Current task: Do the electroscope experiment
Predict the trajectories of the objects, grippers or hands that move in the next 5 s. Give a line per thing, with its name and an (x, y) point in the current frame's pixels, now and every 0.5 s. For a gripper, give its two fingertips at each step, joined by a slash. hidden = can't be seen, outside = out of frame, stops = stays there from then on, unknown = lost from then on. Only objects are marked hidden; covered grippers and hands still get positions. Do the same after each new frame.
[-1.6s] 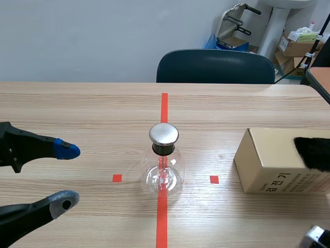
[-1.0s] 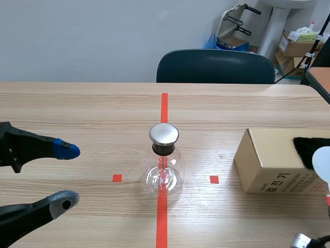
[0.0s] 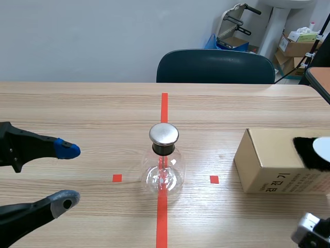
white round paddle with red tape: (329, 154) (292, 125) (254, 97) (234, 103) (226, 113) stops
robot's left gripper: (79, 153)/(78, 187) (99, 165)/(101, 173) (111, 172)/(111, 172) (120, 166)/(120, 166) (127, 173)/(127, 173) (123, 174)/(123, 174) stops
robot's right gripper: outside (321, 128)/(322, 127) (255, 112)/(256, 111) (228, 133)/(229, 132) (230, 134)/(230, 134) (233, 135)/(233, 134) stops

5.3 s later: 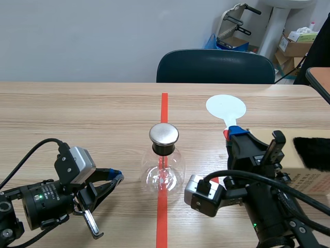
white round paddle with red tape: (227, 114) (228, 114) (222, 114) (199, 121) (177, 132) (173, 134) (184, 131) (218, 123) (252, 115) (197, 124) (168, 137)
robot's right gripper: (233, 135)/(233, 135) (233, 135)/(233, 135) (236, 136)/(236, 135) (211, 143)/(211, 143) (187, 156)/(187, 155) (184, 158)/(184, 157) (198, 150)/(198, 150) (246, 138)/(247, 137) (255, 138)/(256, 137) (205, 147)/(205, 146) (181, 159)/(182, 159)

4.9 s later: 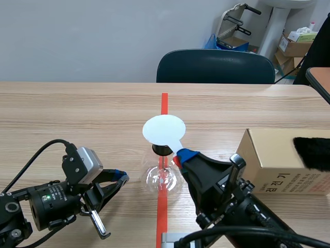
white round paddle with red tape: (168, 136) (166, 137) (175, 133) (238, 115) (254, 115) (254, 115) (254, 115) (254, 115) (237, 117) (195, 126) (170, 136)
robot's right gripper: (183, 158)/(183, 158) (181, 159)/(182, 159) (188, 156)/(188, 155) (242, 138)/(242, 138) (257, 138)/(257, 137) (257, 138)/(257, 137) (257, 138)/(257, 137) (257, 138)/(257, 137) (251, 138)/(252, 137) (202, 149)/(202, 148) (182, 159)/(182, 159)

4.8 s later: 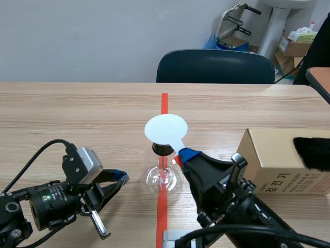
white round paddle with red tape: (170, 136) (169, 137) (167, 137) (167, 137) (167, 137) (167, 137) (167, 137) (167, 137) (177, 134) (223, 118) (246, 116)
robot's right gripper: (185, 157)/(185, 157) (182, 159)/(182, 159) (182, 159)/(182, 159) (182, 159)/(182, 159) (182, 159)/(182, 159) (182, 159)/(182, 159) (182, 159)/(182, 159) (182, 159)/(182, 159) (186, 157)/(186, 156) (232, 140)/(232, 139) (257, 138)/(257, 137)

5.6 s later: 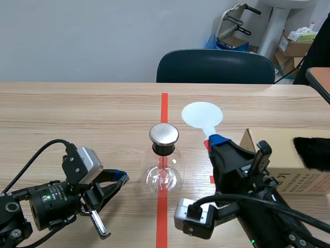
white round paddle with red tape: (205, 122) (166, 138) (166, 138) (222, 120) (244, 116) (209, 124) (166, 139) (162, 142) (210, 121) (243, 116) (250, 115)
robot's right gripper: (214, 144)/(214, 143) (182, 159)/(182, 159) (182, 159)/(182, 159) (236, 139)/(236, 139) (258, 138)/(259, 137) (212, 145)/(212, 145) (181, 161)/(181, 160) (179, 163)/(179, 162) (219, 143)/(220, 142) (251, 138)/(252, 137) (254, 138)/(254, 137)

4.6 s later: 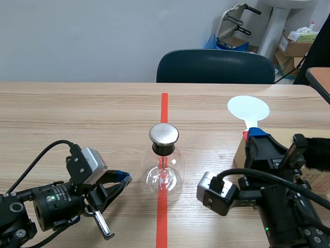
white round paddle with red tape: (250, 115) (250, 115) (251, 115) (251, 115) (250, 112) (260, 117) (280, 138) (283, 153) (285, 163) (284, 164) (283, 165)
robot's left gripper: (131, 176)/(131, 176) (131, 176)/(131, 176) (131, 176)/(131, 176) (131, 176)/(131, 176) (131, 176)/(131, 176) (130, 176)/(130, 176) (100, 180)/(107, 200) (70, 182)/(70, 219) (63, 176)/(60, 216) (62, 171)/(56, 213) (62, 171)/(56, 213)
robot's right gripper: (253, 138)/(253, 137) (254, 138)/(254, 137) (254, 138)/(254, 137) (254, 138)/(254, 137) (254, 138)/(254, 137) (266, 145)/(267, 145) (294, 159)/(294, 159) (290, 181)/(290, 180) (293, 188)/(294, 188) (283, 197)/(303, 172) (279, 201)/(307, 166)

